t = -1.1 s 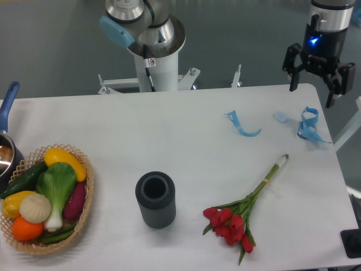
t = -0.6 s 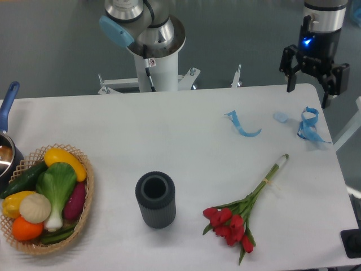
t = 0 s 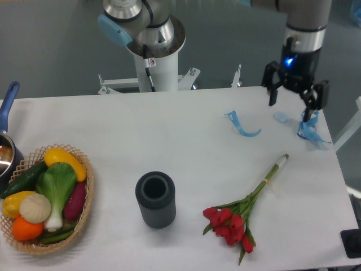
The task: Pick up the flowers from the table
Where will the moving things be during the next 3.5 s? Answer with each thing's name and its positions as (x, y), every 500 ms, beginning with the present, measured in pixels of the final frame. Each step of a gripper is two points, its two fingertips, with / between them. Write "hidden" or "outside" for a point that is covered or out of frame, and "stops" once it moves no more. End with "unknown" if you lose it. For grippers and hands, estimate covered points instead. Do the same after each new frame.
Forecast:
red tulip bouquet: (240, 215) (240, 215) (240, 215) (240, 215) (240, 215) (240, 215) (239, 217) (230, 217)
gripper: (307, 118)/(275, 104) (280, 149)/(250, 133) (271, 178)/(243, 162) (267, 191)/(241, 175) (264, 202)/(238, 186) (252, 201)/(240, 194) (253, 204)/(252, 203) (247, 200)/(247, 200)

